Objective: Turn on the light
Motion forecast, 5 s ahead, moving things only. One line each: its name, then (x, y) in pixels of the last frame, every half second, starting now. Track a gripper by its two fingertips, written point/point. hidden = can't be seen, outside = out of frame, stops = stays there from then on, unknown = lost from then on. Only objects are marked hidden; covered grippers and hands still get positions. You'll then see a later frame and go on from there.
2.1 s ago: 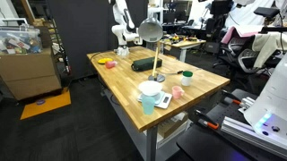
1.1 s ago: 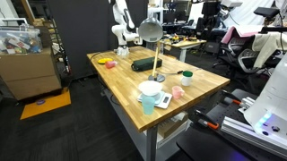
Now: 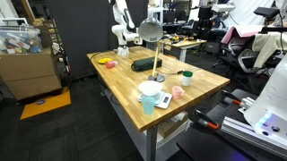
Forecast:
gripper: (204, 37)/(196, 39) (203, 38)/(194, 40) (202, 37)/(194, 39) (199, 39)/(191, 41) (197, 39)/(189, 41) (197, 40)/(188, 42) (194, 43)/(185, 45) (192, 44)/(184, 46) (190, 45)/(182, 46) (186, 48)/(178, 50) (186, 50)/(178, 52)

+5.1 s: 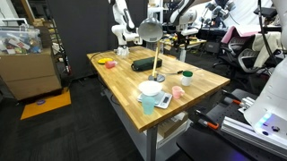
gripper: (186, 50)/(178, 52) (186, 51)/(178, 53) (185, 56)/(177, 58) (185, 58)/(177, 60) (185, 59)/(177, 61) (183, 62)/(177, 64) (182, 66)/(179, 67) (180, 68)/(180, 68) stops

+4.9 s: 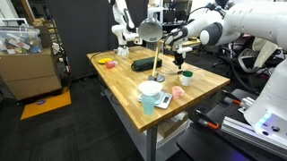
gripper: (181, 69)/(181, 69) (180, 69)/(180, 69) (181, 70)/(181, 70) (182, 70)/(182, 70) (181, 70)/(181, 70) (180, 71)/(180, 71) (181, 71)/(181, 71) (181, 69)/(181, 69) (180, 63)/(179, 63) (180, 59)/(180, 59) (181, 57)/(179, 58)

